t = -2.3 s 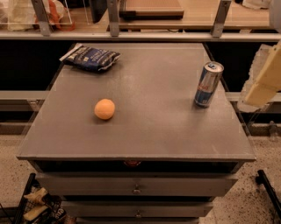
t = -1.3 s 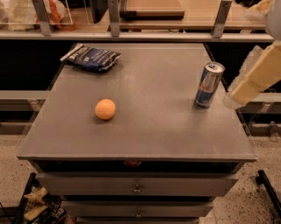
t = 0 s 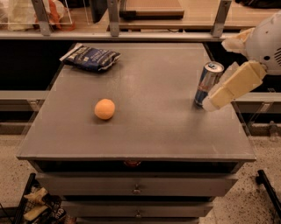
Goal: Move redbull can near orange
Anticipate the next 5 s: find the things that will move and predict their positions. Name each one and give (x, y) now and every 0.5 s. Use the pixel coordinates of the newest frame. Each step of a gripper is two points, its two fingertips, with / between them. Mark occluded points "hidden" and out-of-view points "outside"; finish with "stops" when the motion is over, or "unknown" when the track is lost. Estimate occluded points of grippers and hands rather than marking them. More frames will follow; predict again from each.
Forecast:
Red Bull can: (208, 84) (208, 84) (208, 84) (208, 84) (208, 84) (208, 84) (208, 84) (205, 85) (206, 83) (209, 74) (210, 73)
robot gripper: (206, 105)/(224, 44) (204, 104)/(222, 48) (202, 102)/(220, 52) (200, 99)/(218, 53) (200, 95)/(218, 52) (199, 95)/(216, 54) (194, 92)/(208, 59) (193, 84)/(200, 66) (195, 79)/(200, 64) (198, 70)/(203, 56) (199, 67)/(203, 54)

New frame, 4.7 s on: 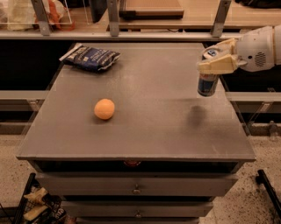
Red Bull can: (210, 72) (203, 71) (181, 64) (166, 66) (159, 69) (148, 74) (137, 80) (132, 86) (128, 88) (125, 90) (123, 91)
robot gripper: (199, 67)/(203, 53) (192, 65)/(196, 52) (172, 58)/(173, 44) (157, 61)/(157, 46) (150, 64)/(148, 49) (139, 70)/(136, 55) (128, 77)/(124, 63) (123, 82)/(119, 69) (119, 86)/(114, 72) (116, 88)/(110, 74) (114, 90)/(108, 76)

